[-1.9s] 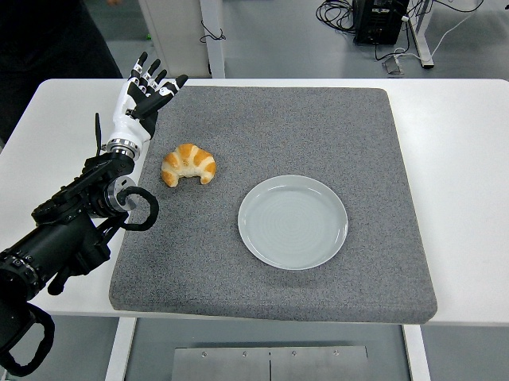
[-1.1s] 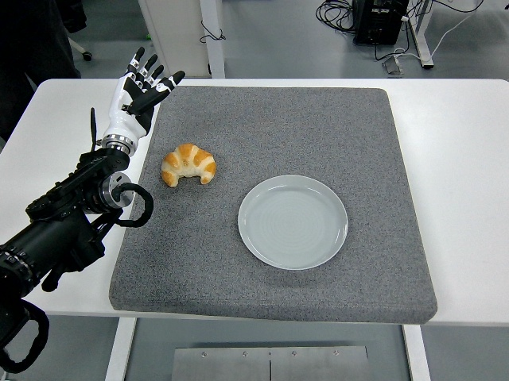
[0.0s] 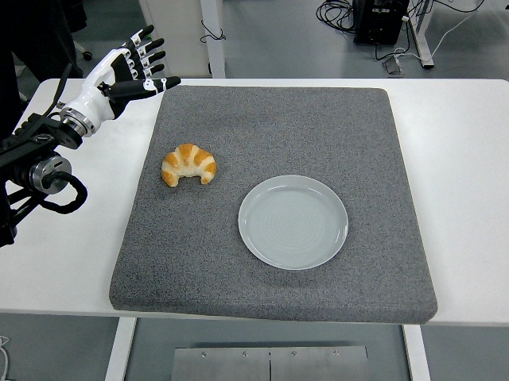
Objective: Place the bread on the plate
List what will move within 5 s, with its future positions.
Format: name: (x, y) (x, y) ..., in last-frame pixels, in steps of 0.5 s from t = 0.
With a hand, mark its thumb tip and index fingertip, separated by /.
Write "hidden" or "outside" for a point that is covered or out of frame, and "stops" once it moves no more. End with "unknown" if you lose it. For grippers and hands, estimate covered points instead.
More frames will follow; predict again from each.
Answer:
croissant: (188, 164) (188, 164) (188, 164) (188, 164) (188, 164) (188, 164) (189, 163) (189, 163) (193, 162) (190, 133) (191, 90)
white and black robot hand: (180, 80)/(153, 27) (157, 86)/(143, 29) (164, 127)/(161, 71) (166, 157)/(176, 91) (178, 173)/(193, 110) (187, 181)/(205, 118) (196, 182)/(214, 123) (199, 178)/(216, 136) (203, 176)/(217, 149) (199, 146)/(214, 123) (201, 105)/(217, 79)

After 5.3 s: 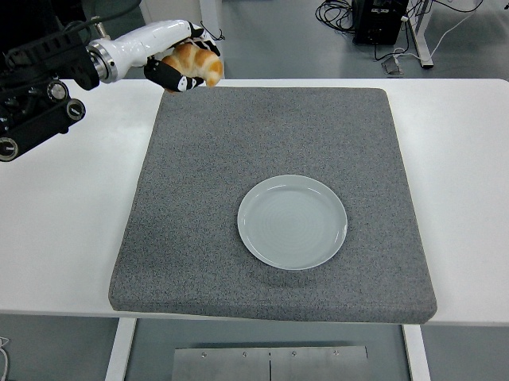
croissant: (192, 66) (250, 68) (314, 125) (305, 167) (301, 183) (300, 203) (294, 216) stops
white and black robot hand: (203, 81)/(220, 54) (259, 85)/(280, 57) (320, 142)/(348, 119) (309, 182)/(336, 163) (304, 197)/(331, 180) (301, 215)/(328, 200) (297, 228)/(322, 213) (298, 231)/(327, 211) (299, 235)/(339, 203) (302, 229)/(352, 183) (315, 182)/(352, 111)

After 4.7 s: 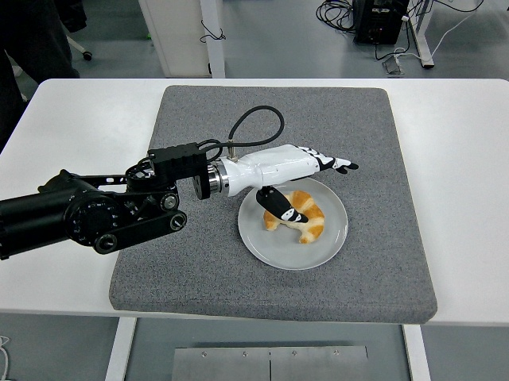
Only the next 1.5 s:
white and black robot hand: (307, 220)/(357, 167) (319, 156)/(347, 74) (248, 94)/(235, 29) (208, 60)/(173, 4)

